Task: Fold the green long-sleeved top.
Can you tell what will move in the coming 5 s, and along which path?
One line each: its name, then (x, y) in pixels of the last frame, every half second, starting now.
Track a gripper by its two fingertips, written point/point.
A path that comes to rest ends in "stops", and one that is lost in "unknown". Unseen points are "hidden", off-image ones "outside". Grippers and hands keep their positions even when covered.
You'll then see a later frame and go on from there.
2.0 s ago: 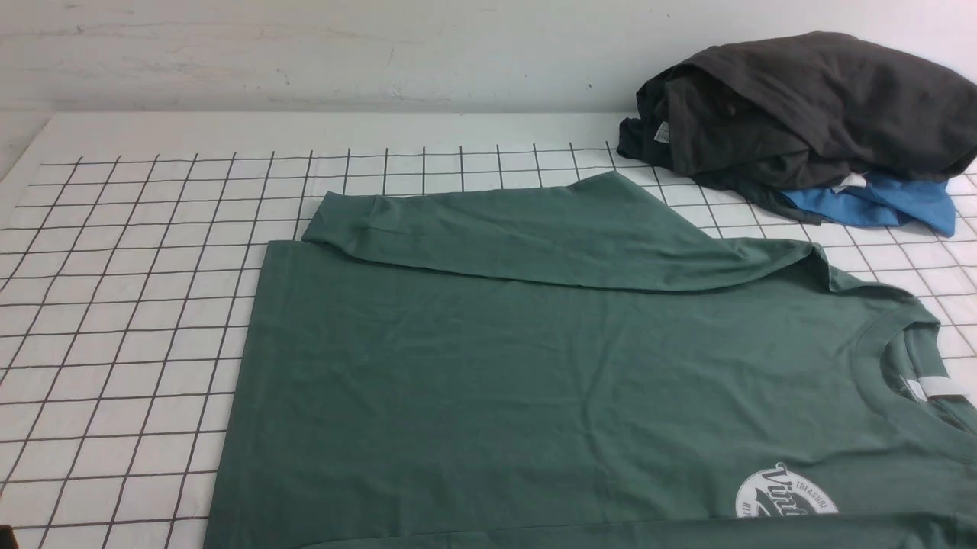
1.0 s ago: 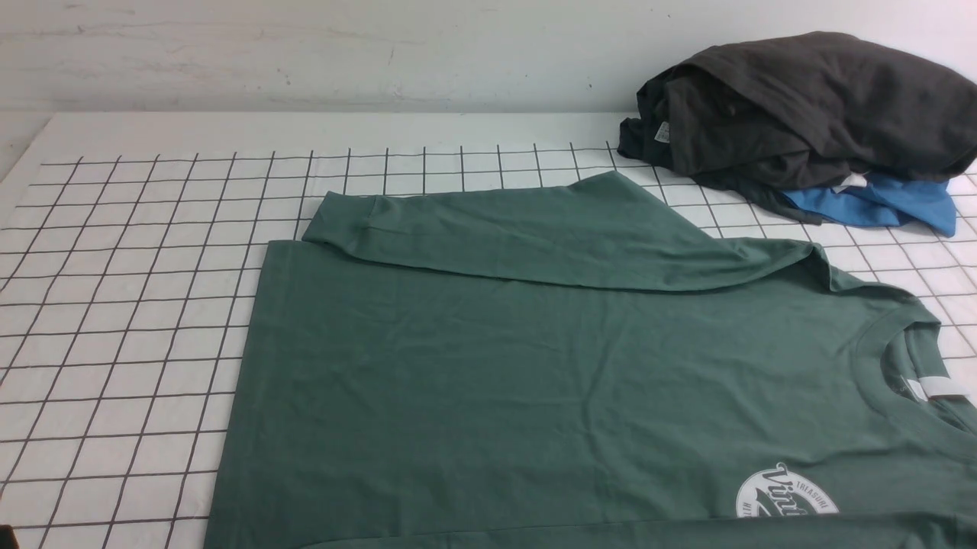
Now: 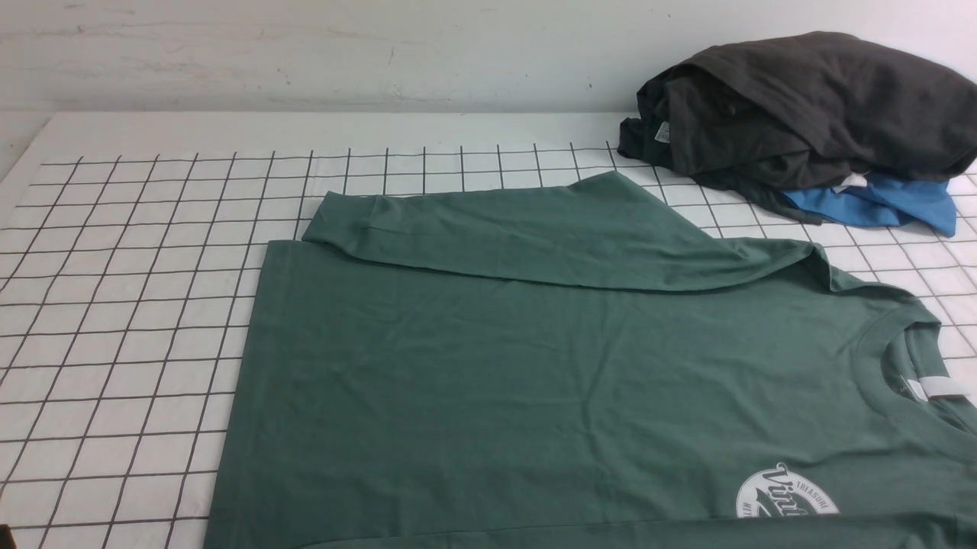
robot's left gripper: outside (81, 532)/(82, 530) (51, 478)/(52, 477) (32, 490)/(39, 492) outside outside outside outside (271, 350)/(274, 352) (265, 369)/(269, 372) (254, 271)/(298, 284)
robot's right gripper: outside outside outside outside (888, 547)/(888, 547) (882, 511)/(882, 511) (879, 506)/(879, 506) (878, 507)/(878, 507) (889, 503)/(889, 503) (900, 506)/(900, 506) (826, 376)/(826, 376)

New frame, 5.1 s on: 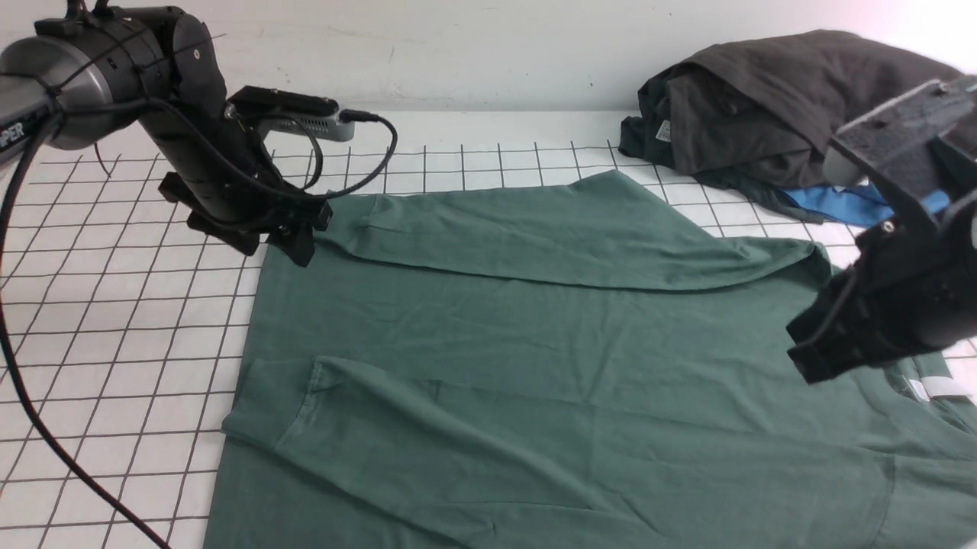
green long-sleeved top: (583, 387) (583, 387) (583, 387) (583, 394) (583, 402) stops
robot's left gripper: (262, 247)/(306, 257) (307, 224)/(346, 226) (328, 226)/(337, 226) (326, 159)/(327, 159) (262, 288)/(263, 288) (233, 493)/(234, 493) (224, 523)/(251, 530) outside outside outside outside
robot's right gripper: (801, 335)/(801, 335) (769, 321)/(769, 321) (765, 313)/(765, 313) (767, 312)/(767, 312) (845, 314)/(845, 314) (836, 377)/(836, 377) (813, 448)/(813, 448) (902, 524)/(902, 524) (927, 532)/(927, 532) stops

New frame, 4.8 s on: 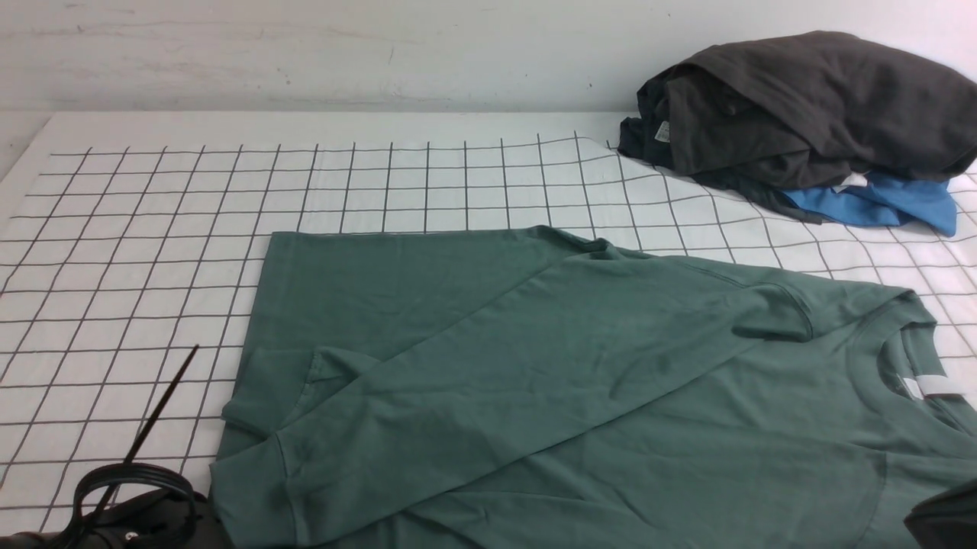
green long-sleeved top: (583, 403) (583, 403) (583, 403) (579, 404) (573, 408) (569, 411) (566, 414) (565, 415) (538, 390) (536, 348) (537, 330)
robot's left gripper: outside outside outside outside outside outside outside outside (196, 432)/(198, 435) (228, 250)/(230, 252) (257, 228)/(259, 229)
robot's right gripper: (927, 532)/(927, 532) (927, 532)/(927, 532) (927, 532)/(927, 532) (927, 532)/(927, 532) outside/(889, 521) outside outside/(859, 542) (855, 547)/(856, 546) (829, 379)/(830, 377) (789, 238)/(790, 236) (731, 233)/(732, 231)

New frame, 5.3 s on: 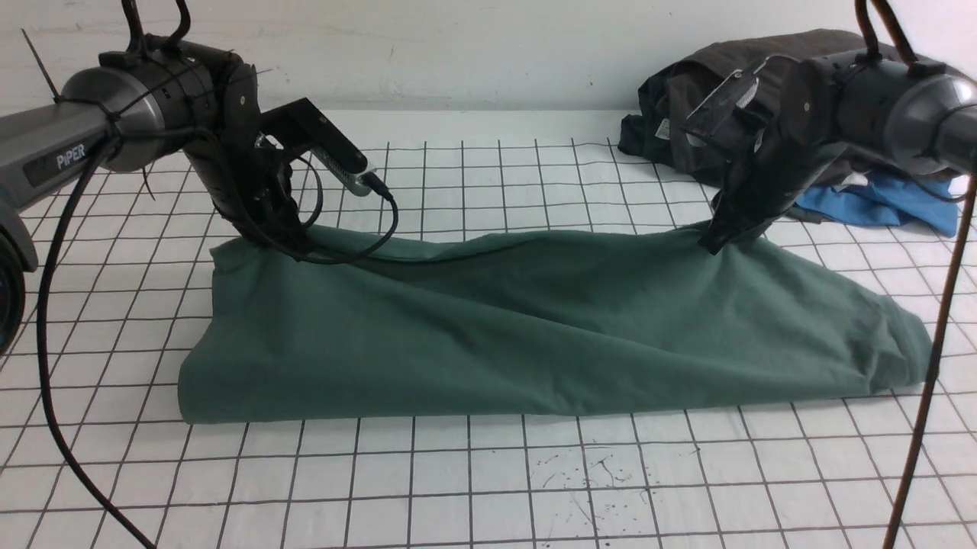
green long-sleeved top: (537, 323) (541, 324) (542, 325) (542, 325) (542, 327) (542, 330) (542, 331) (542, 332) (576, 313) (559, 306) (473, 333)
robot's left gripper: (272, 230)/(277, 235) (254, 185)/(290, 212) (261, 207)/(277, 216) (285, 234)/(285, 234) (288, 297)/(288, 297) (268, 380)/(268, 380) (260, 337)/(260, 337) (252, 307)/(252, 307) (211, 232)/(211, 232) (111, 132)/(111, 132) outside
robot's right gripper: (722, 233)/(728, 226) (718, 199)/(748, 178) (535, 285)/(543, 280) (560, 219)/(567, 218) (757, 138)/(766, 136) (872, 286)/(882, 285) (867, 336)/(929, 334) (866, 348)/(898, 349) (972, 257)/outside (669, 100)/(673, 98) (361, 263)/(365, 261)

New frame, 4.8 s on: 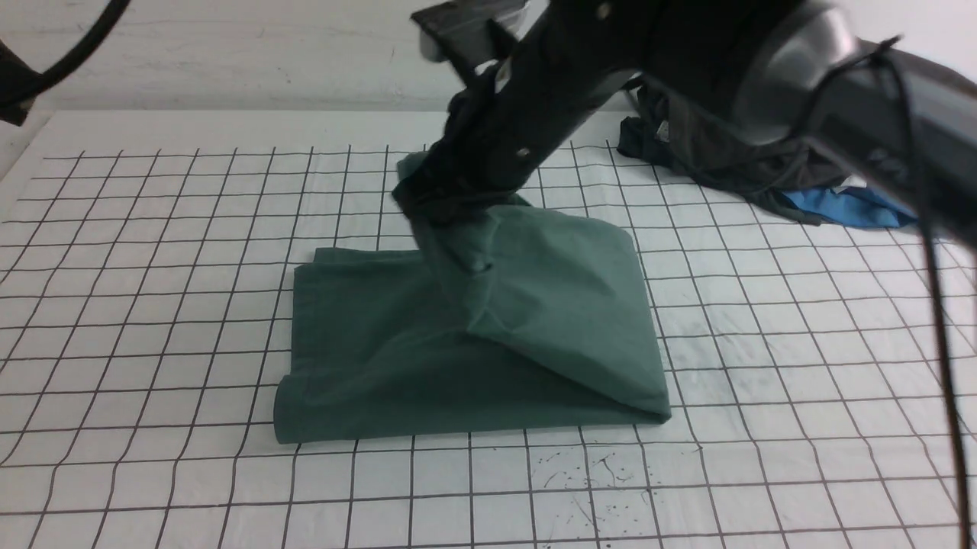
robot's left gripper: (13, 87)/(13, 87) outside outside outside outside outside outside stops
robot's right gripper: (431, 211)/(434, 209) (316, 270)/(338, 264) (360, 336)/(384, 323) (366, 364)/(377, 357) (385, 166)/(424, 144) (674, 214)/(674, 214) (905, 274)/(905, 274) (916, 301)/(916, 301) outside outside outside

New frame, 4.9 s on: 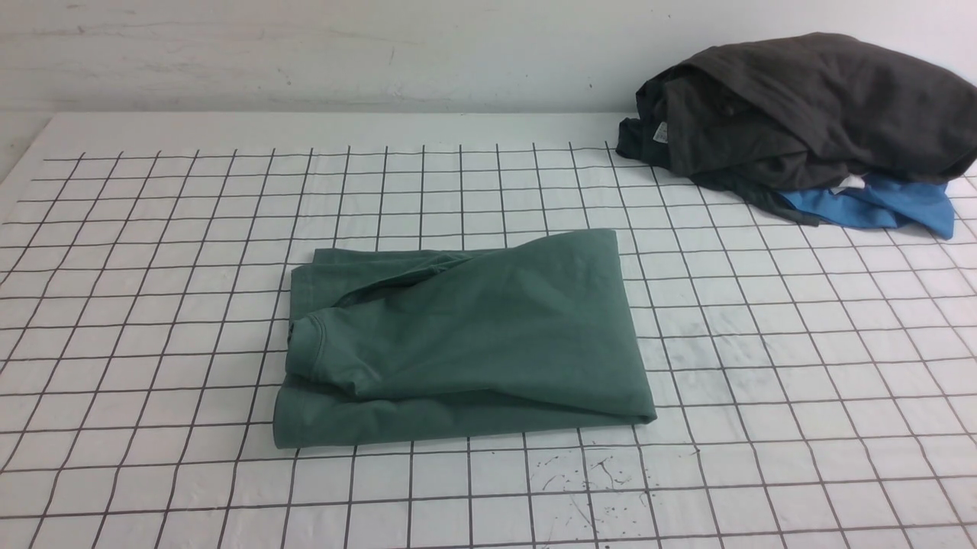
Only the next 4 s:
robot's left gripper: outside outside outside outside (16, 531)/(17, 531) (10, 545)/(10, 545) stops

